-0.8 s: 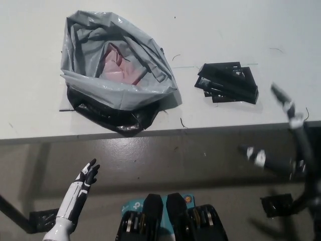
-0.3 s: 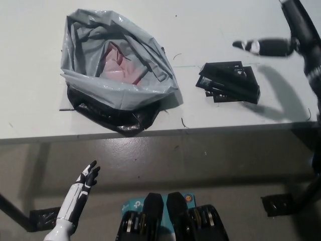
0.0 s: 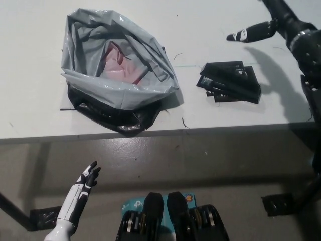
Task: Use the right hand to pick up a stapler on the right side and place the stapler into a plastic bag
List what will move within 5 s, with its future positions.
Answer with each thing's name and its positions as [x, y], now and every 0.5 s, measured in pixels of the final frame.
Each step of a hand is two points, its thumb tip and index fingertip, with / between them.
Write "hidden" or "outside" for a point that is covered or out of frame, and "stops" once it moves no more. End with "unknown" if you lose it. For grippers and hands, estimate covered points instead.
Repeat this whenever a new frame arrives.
black stapler: [229, 83] [229, 83] [229, 83] [229, 83] [229, 82] [230, 77] [224, 49] [178, 7] [128, 33] [117, 60] [124, 73]
left hand: [100, 168]/[96, 162] [101, 166]/[97, 160] [101, 164]/[98, 158] [102, 164]/[99, 158] [103, 165]/[100, 158] [104, 165]/[100, 158] [104, 163]/[100, 157] [104, 162]/[101, 156] [105, 161]/[102, 155] [108, 161]/[105, 155] [110, 159]/[107, 153]
right hand: [227, 38]/[243, 0] [221, 64]/[227, 21] [218, 81]/[219, 37] [222, 95]/[222, 55] [223, 94]/[228, 64] [222, 80]/[233, 60] [219, 50]/[229, 34] [168, 5]/[181, 0] [116, 37]/[126, 17] [102, 63]/[103, 32] [108, 76]/[103, 38]

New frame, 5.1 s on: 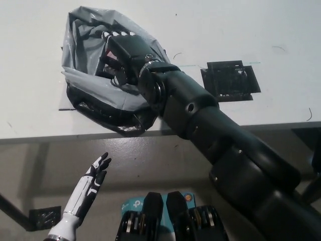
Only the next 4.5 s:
left hand: [110, 159]/[107, 153] [112, 159]/[109, 153] [113, 160]/[110, 154] [113, 157]/[110, 150] [109, 146]/[106, 139] [106, 152]/[103, 145] [105, 154]/[102, 148] [105, 153]/[101, 147] [105, 151]/[102, 145] [105, 151]/[102, 145]
right hand: [110, 78]/[104, 39] [127, 38]/[130, 11] [168, 54]/[175, 4] [205, 146]/[218, 84] [226, 171]/[250, 125] [236, 181]/[258, 141] [236, 182]/[257, 143] [234, 182]/[253, 144] [232, 178]/[251, 140] [231, 178]/[249, 140]

